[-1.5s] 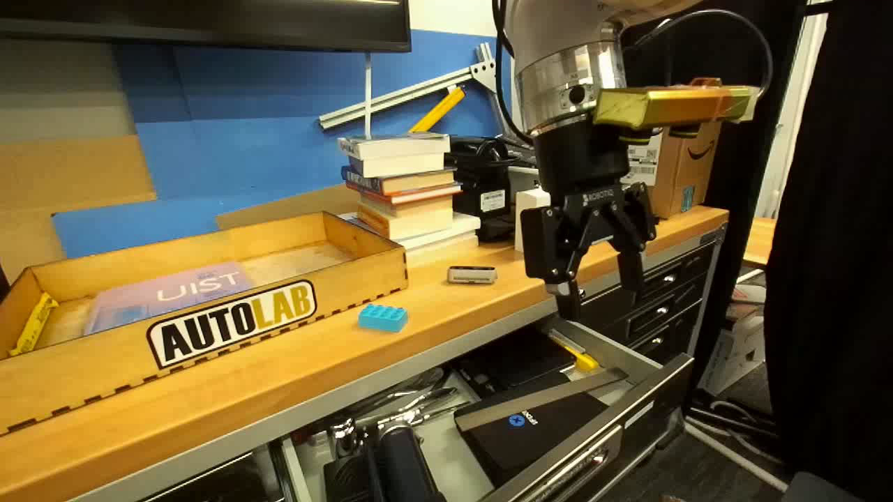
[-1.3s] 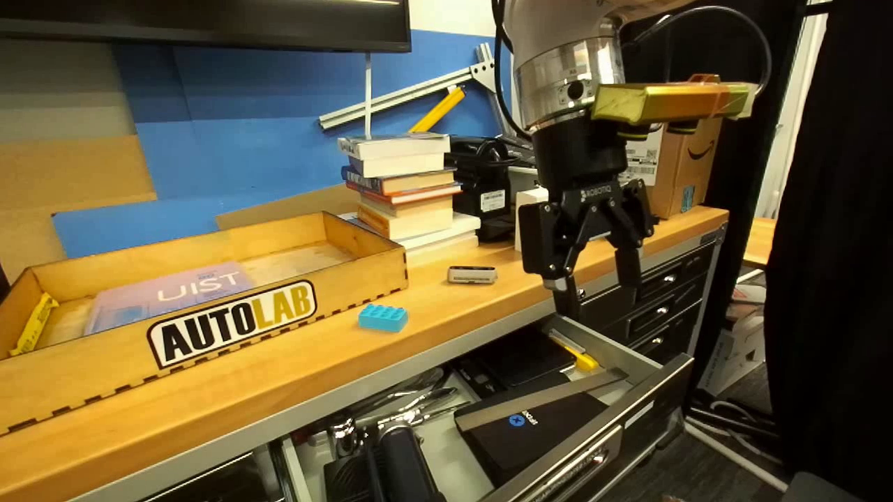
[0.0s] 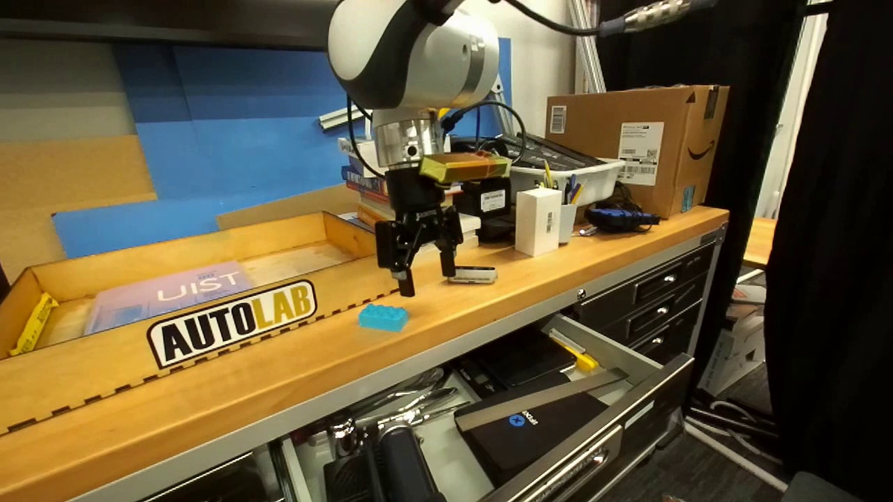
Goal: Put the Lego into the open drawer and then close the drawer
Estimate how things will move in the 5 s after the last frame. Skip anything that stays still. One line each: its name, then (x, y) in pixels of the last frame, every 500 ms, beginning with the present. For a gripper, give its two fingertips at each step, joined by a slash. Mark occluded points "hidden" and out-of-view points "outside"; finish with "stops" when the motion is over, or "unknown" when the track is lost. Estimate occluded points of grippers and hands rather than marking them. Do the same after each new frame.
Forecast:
blue Lego brick: (382, 318) (382, 318) (423, 337) (467, 356) (505, 376) (508, 397) (511, 417) (494, 403) (462, 376) hidden hidden
black tool drawer with silver handle: (488, 425) (488, 425) (488, 425) (488, 425) (488, 425) (488, 425) (488, 425) (474, 418) (442, 405) (427, 393) (427, 393)
gripper: (449, 278)/(411, 297) (413, 298)/(375, 320) (400, 312)/(379, 323) (451, 321)/(434, 331) (516, 378)/(493, 389) (585, 405)/(527, 425) (638, 448)/(574, 472) (605, 464)/(541, 485) (536, 403)/(475, 415) (524, 385)/(464, 398) (520, 331)/(464, 354)

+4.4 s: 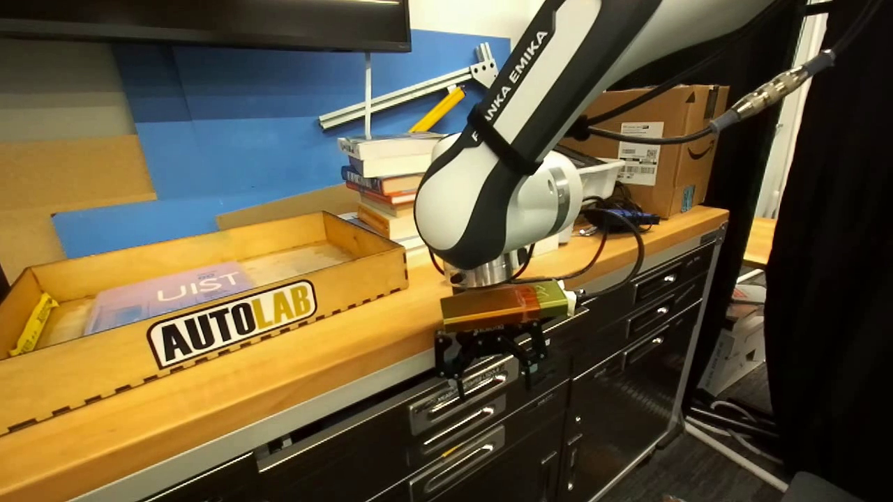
gripper: (524, 389)/(465, 401) (523, 344)/(465, 366) (498, 337)/(452, 364) (484, 394)/(448, 424) (484, 393)/(446, 423) (500, 399)/(449, 429) (524, 432)/(469, 469) (526, 472)/outside (510, 486)/outside (479, 464)/(417, 475) (481, 440)/(423, 447)

